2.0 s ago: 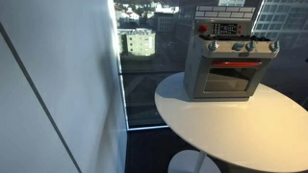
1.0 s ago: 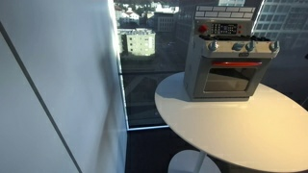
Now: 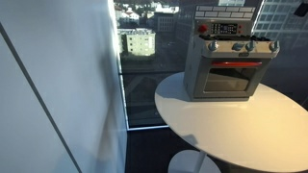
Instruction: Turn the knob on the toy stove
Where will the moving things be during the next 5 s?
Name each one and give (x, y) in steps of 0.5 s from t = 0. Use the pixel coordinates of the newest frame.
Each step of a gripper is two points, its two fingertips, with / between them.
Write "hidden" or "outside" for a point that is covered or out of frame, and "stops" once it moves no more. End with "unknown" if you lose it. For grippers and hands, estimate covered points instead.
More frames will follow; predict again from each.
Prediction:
gripper: outside/(300, 17) outside/(301, 8) outside/(299, 7) outside/(300, 6) outside/(302, 1) outside/(298, 9) outside/(292, 16) outside/(287, 17) outside/(286, 18) outside/(285, 22) (305, 32)/(282, 29)

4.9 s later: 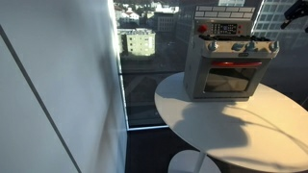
gripper: (306, 32)/(283, 28) (300, 37)/(278, 34) (292, 41)/(272, 38) (288, 42)/(269, 38) (285, 44)/(267, 40) (283, 45)/(265, 41) (282, 45)/(265, 41) (277, 46)/(269, 44) (276, 45)/(274, 45) stops

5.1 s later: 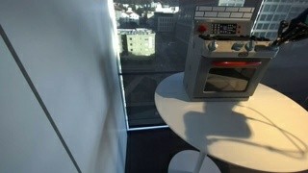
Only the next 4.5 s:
gripper: (276, 45)/(274, 44) (276, 45)/(274, 44) (276, 45)/(274, 44) (277, 45)/(274, 43) (285, 39)/(276, 28) (289, 38)/(276, 25) (294, 42)/(276, 30) outside/(287, 37) outside/(300, 38) outside/(306, 44)

